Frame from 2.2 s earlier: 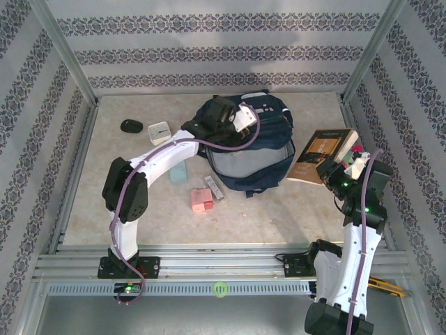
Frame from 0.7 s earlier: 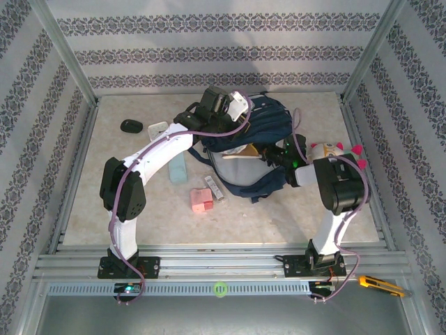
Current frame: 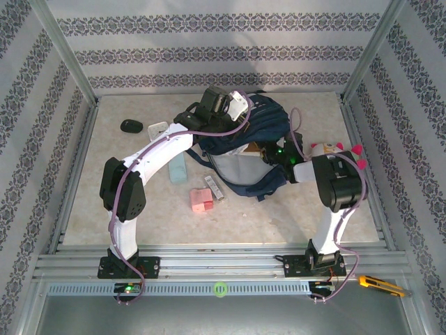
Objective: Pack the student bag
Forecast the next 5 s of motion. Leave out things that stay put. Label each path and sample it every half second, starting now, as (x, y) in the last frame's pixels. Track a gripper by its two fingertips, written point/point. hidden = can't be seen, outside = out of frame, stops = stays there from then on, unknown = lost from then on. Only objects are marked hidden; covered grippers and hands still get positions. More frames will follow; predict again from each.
navy backpack: (244, 144) (249, 144) (250, 149) (252, 153) (253, 154) (253, 154) (254, 153) (255, 152) (259, 150) stops
brown and black book: (247, 138) (257, 142) hidden hidden hidden hidden hidden hidden hidden hidden hidden
robot's left gripper: (246, 123)/(246, 123) (243, 122)/(243, 122) (242, 135)/(242, 135) (234, 137)/(243, 148) (194, 128)/(208, 133) (189, 154)/(203, 155) (188, 146)/(201, 146) (190, 167)/(204, 168) (194, 160)/(207, 169) (209, 148)/(217, 159) (214, 155)/(214, 156)
robot's right gripper: (254, 138)/(257, 147) (268, 148)/(274, 157) (272, 155)/(278, 160) (269, 147)/(279, 150) (233, 185)/(243, 173) (237, 197)/(243, 184) (237, 198)/(241, 179) (242, 185)/(242, 184) (259, 180)/(259, 180) (260, 176)/(260, 176) (261, 170)/(262, 170)

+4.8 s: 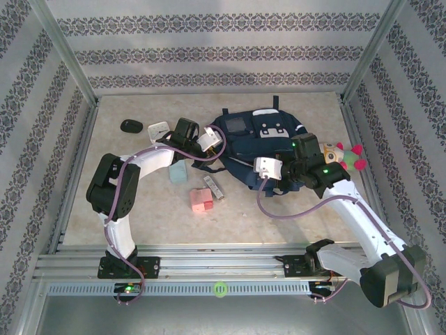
navy backpack: (261, 148) (261, 148) (257, 146) (254, 145) (253, 144) (250, 143) (245, 142) stops
robot's left gripper: (212, 152)/(216, 157) (214, 155)/(214, 155) (211, 156)/(213, 157) (203, 165)/(212, 169) (212, 160)/(212, 161) (215, 164)/(215, 164) (217, 172)/(217, 172) (211, 168)/(211, 168) (214, 174)/(214, 174) (230, 184)/(233, 186) (214, 157)/(220, 176)
robot's right gripper: (261, 171)/(261, 171) (259, 168)/(259, 167) (255, 172)/(255, 171) (257, 165)/(257, 164) (260, 163)/(260, 163) (253, 164)/(253, 164) (244, 170)/(248, 164) (246, 165)/(256, 166) (248, 174)/(255, 178) (249, 169)/(255, 173) (255, 157)/(264, 163)

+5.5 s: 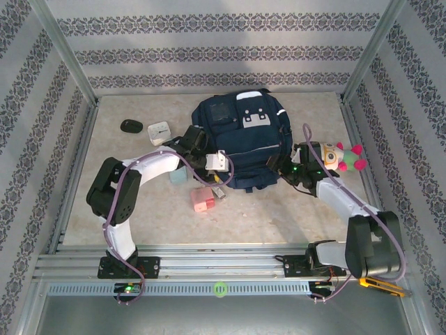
navy backpack: (243, 140) (233, 139) (224, 139) stops
robot's left gripper: (218, 163)/(217, 178) (218, 171)/(218, 171) (222, 178)/(222, 178) (224, 178)/(224, 178) (226, 178)/(226, 178) (226, 177)/(226, 177) (226, 176)/(226, 176) (221, 174)/(221, 176) (235, 163)/(238, 180) (238, 177)/(238, 177) (241, 177)/(241, 177)
robot's right gripper: (269, 164)/(279, 172) (260, 161)/(266, 166) (260, 146)/(270, 150) (236, 181)/(247, 180) (235, 177)/(242, 176) (234, 176)/(240, 175) (242, 176)/(242, 176) (253, 172)/(253, 172) (249, 176)/(249, 176) stops

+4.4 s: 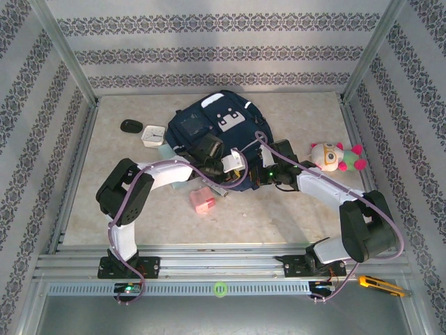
robot's left gripper: (238, 175)/(238, 175) (240, 177)/(240, 177) (240, 177)/(240, 177) (223, 170)/(223, 170) (209, 170)/(210, 172) (226, 164)/(226, 177) (226, 170)/(226, 170) (207, 160)/(209, 171) (234, 165)/(235, 175) (228, 170)/(228, 171) (227, 168)/(228, 176)
robot's right gripper: (252, 176)/(252, 176) (250, 176)/(251, 176) (249, 176)/(249, 176) (256, 172)/(256, 172) (238, 186)/(239, 186) (237, 181)/(237, 181) (254, 172)/(254, 172) (250, 172)/(251, 172) (248, 172)/(248, 172) (264, 158)/(264, 158) (266, 154)/(270, 157)

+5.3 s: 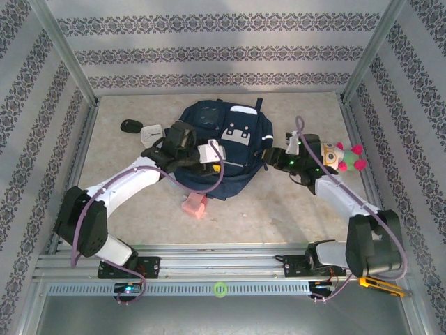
robot's left gripper: (216, 149)/(219, 166) (215, 152)/(216, 174) (217, 159)/(216, 182) (222, 170)/(222, 170) (215, 143)/(215, 144) (210, 160)/(210, 160) (210, 161)/(210, 162) (211, 161)/(211, 162) (212, 160)/(212, 161) (212, 158)/(212, 159) (219, 155)/(219, 156)
robot's right gripper: (263, 155)/(269, 157) (240, 180)/(244, 181) (241, 183)/(245, 184) (243, 179)/(250, 180) (263, 158)/(271, 158) (258, 157)/(264, 148) (253, 153)/(253, 141) (253, 160)/(253, 152) (251, 158)/(251, 153) (250, 153)/(250, 153) (255, 151)/(255, 151)

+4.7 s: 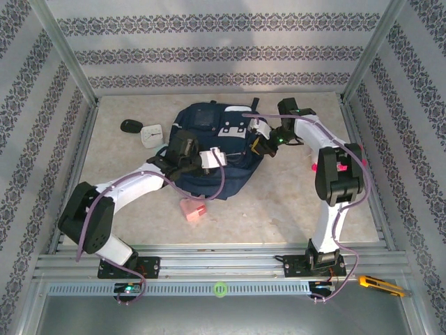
robot's left gripper: (216, 158)/(217, 159) (217, 150)/(217, 151) (213, 156)/(213, 157) (213, 154)/(213, 155) (213, 154)/(214, 154) (211, 149)/(212, 150) (213, 145)/(213, 146) (213, 145)/(213, 145) (213, 144)/(213, 144) (224, 153)/(225, 157) (225, 153)/(232, 170)
robot's right gripper: (252, 151)/(252, 150) (253, 156)/(253, 156) (255, 156)/(259, 151) (248, 153)/(251, 145) (246, 148)/(247, 146) (247, 148)/(247, 148) (247, 149)/(247, 148) (245, 150)/(245, 150) (239, 153)/(239, 153) (229, 161)/(229, 162) (244, 157)/(249, 161)

